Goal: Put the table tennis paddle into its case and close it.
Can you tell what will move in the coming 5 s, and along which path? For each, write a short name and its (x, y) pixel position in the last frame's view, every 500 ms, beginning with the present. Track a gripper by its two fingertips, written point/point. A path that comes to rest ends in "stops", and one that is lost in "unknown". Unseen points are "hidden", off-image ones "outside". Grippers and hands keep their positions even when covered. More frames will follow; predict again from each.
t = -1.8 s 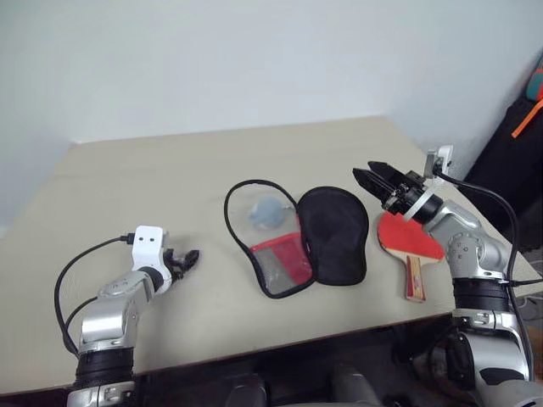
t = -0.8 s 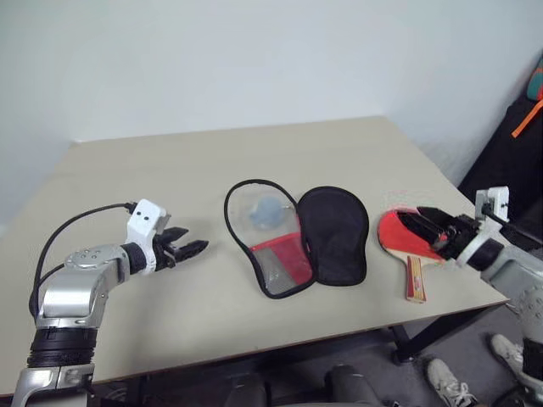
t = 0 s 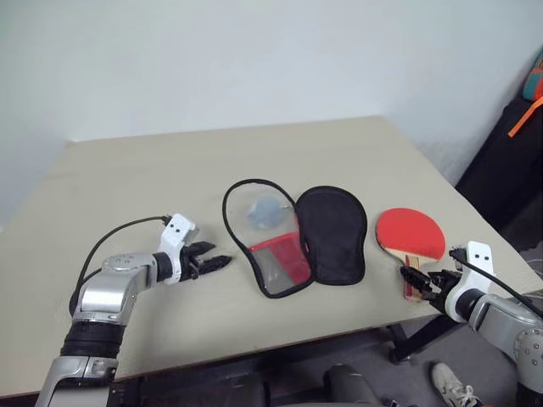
red table tennis paddle: (411, 246) (411, 246) (404, 237) (369, 221) (333, 214) (326, 219) (330, 223) stops
red and black paddle case: (295, 237) (295, 237) (292, 237) (290, 237) (290, 237) (290, 237) (290, 237) (293, 236) (308, 232) (325, 234) (330, 237)
left gripper: (232, 258)/(216, 245) (237, 270)/(222, 255) (237, 273)/(224, 257) (242, 275)/(230, 256) (245, 278)/(235, 258) (246, 280)/(236, 259) (248, 277)/(238, 258) (248, 272)/(238, 252) (285, 252)/(274, 232) (312, 247)/(300, 230) (320, 255)/(308, 246)
right gripper: (400, 268)/(427, 272) (393, 268)/(419, 268) (397, 259)/(415, 258) (368, 246)/(382, 245) (334, 239)/(347, 238) (328, 242)/(341, 241) (330, 247)/(345, 245) (337, 229)/(362, 231) (363, 187)/(392, 192) (383, 163)/(412, 171) (373, 177)/(403, 180)

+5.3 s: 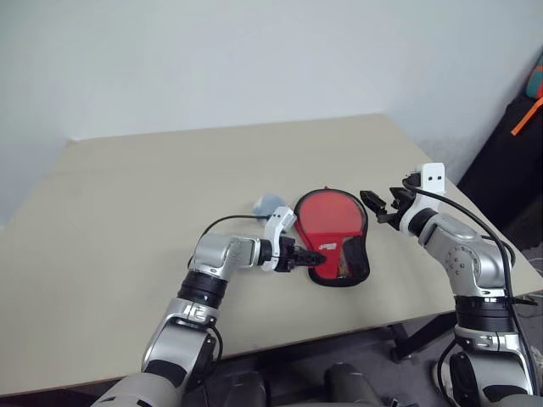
red table tennis paddle: (330, 226) (330, 226) (330, 229) (331, 236) (331, 266) (330, 280) stops
red and black paddle case: (330, 237) (330, 237) (330, 239) (331, 246) (332, 278) (329, 294) stops
blue and white plush keychain: (266, 212) (266, 212) (266, 212) (267, 213) (272, 225) (273, 231) stops
left gripper: (327, 259)/(316, 255) (324, 253)/(318, 254) (321, 261)/(316, 261) (319, 272)/(314, 272) (318, 307)/(313, 307) (315, 322)/(309, 321) (311, 310)/(304, 306) (308, 276)/(292, 255) (328, 291)/(312, 265) stops
right gripper: (361, 191)/(390, 188) (357, 199)/(386, 194) (360, 193)/(389, 189) (362, 191)/(391, 188) (356, 194)/(384, 188) (351, 197)/(379, 190) (348, 197)/(375, 189) (343, 183)/(370, 177) (332, 182)/(356, 175) (296, 194)/(315, 183) (272, 225)/(287, 212)

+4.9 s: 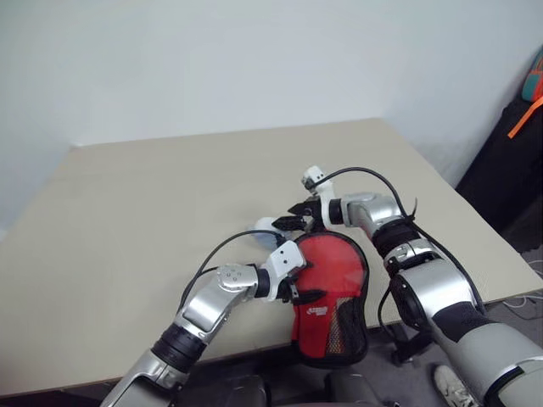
blue and white plush keychain: (271, 231) (269, 232) (278, 220) (319, 204) (378, 223) (407, 251) (399, 305) (391, 336) (382, 359) (357, 320) (342, 311)
left gripper: (327, 293)/(312, 265) (327, 291)/(311, 264) (326, 287)/(311, 262) (327, 287)/(313, 262) (330, 287)/(315, 262) (332, 287)/(318, 262) (333, 290)/(319, 264) (333, 291)/(318, 266) (331, 291)/(317, 267) (332, 292)/(318, 269) (322, 281)/(305, 260)
right gripper: (271, 224)/(288, 210) (272, 227)/(283, 220) (284, 212)/(288, 209) (327, 198)/(328, 195) (387, 223)/(389, 220) (419, 254)/(421, 251) (411, 314)/(413, 310) (407, 351)/(409, 345) (400, 374)/(403, 368) (369, 317)/(373, 312) (349, 303)/(356, 298)

